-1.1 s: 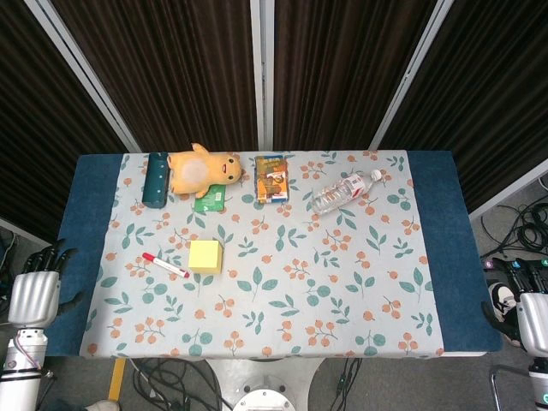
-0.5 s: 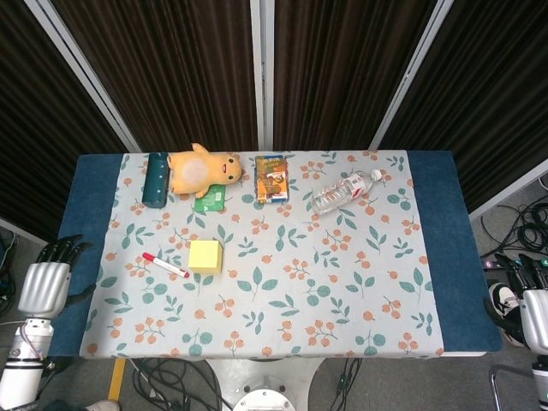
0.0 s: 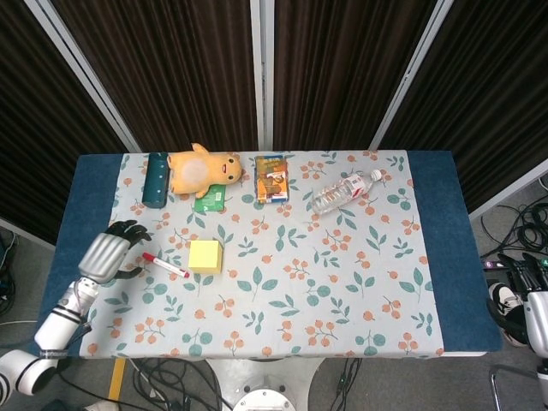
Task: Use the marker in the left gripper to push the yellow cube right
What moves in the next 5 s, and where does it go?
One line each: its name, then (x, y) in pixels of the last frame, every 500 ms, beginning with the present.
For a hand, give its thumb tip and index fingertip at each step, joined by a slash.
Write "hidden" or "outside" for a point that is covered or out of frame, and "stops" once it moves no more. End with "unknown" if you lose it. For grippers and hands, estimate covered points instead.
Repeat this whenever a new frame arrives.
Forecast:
white marker with red cap: (165, 265) (165, 265) (165, 266) (164, 267) (164, 268) (164, 267) (164, 265) (162, 263) (161, 262) (164, 263) (182, 259)
yellow cube: (205, 257) (205, 257) (205, 257) (205, 257) (205, 257) (205, 257) (205, 257) (205, 257) (205, 257) (207, 257) (222, 254)
left robot hand: (142, 269)/(151, 238) (159, 271)/(169, 250) (166, 270)/(173, 257) (164, 272)/(168, 262) (163, 273)/(167, 263) (165, 271)/(169, 262) (165, 270)/(169, 261) (162, 268)/(165, 259) (160, 267)/(161, 258) (165, 267)/(165, 259) (183, 263)/(184, 254)
right robot hand: (488, 300)/(498, 254) (490, 301)/(500, 255) (492, 302)/(501, 256) (492, 302)/(503, 258) (493, 302)/(504, 258) (494, 303)/(507, 259) (495, 303)/(509, 259) (495, 302)/(509, 258) (496, 301)/(509, 257) (496, 302)/(511, 257) (500, 303)/(515, 260)

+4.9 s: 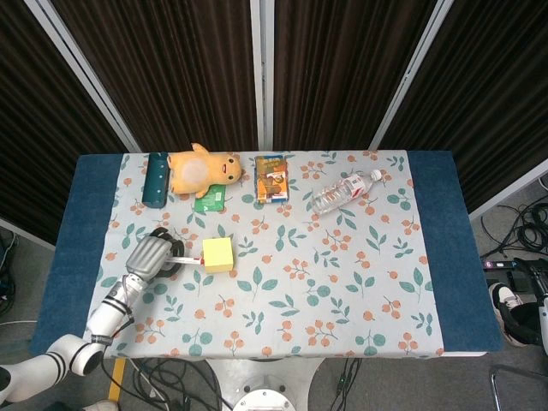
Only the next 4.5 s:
white marker with red cap: (178, 260) (198, 255) (210, 244) (197, 241) (212, 235) (231, 233) (255, 239) (263, 243) (234, 245) (203, 249)
yellow cube: (218, 255) (234, 248) (248, 239) (247, 238) (251, 238) (269, 240) (293, 249) (307, 256) stops
left robot hand: (179, 264)/(180, 255) (198, 259)/(200, 250) (211, 248)/(213, 239) (198, 245)/(200, 236) (213, 239)/(214, 230) (232, 238)/(234, 228) (255, 243)/(258, 234) (264, 248)/(267, 238) (235, 250)/(238, 240) (204, 254)/(206, 244)

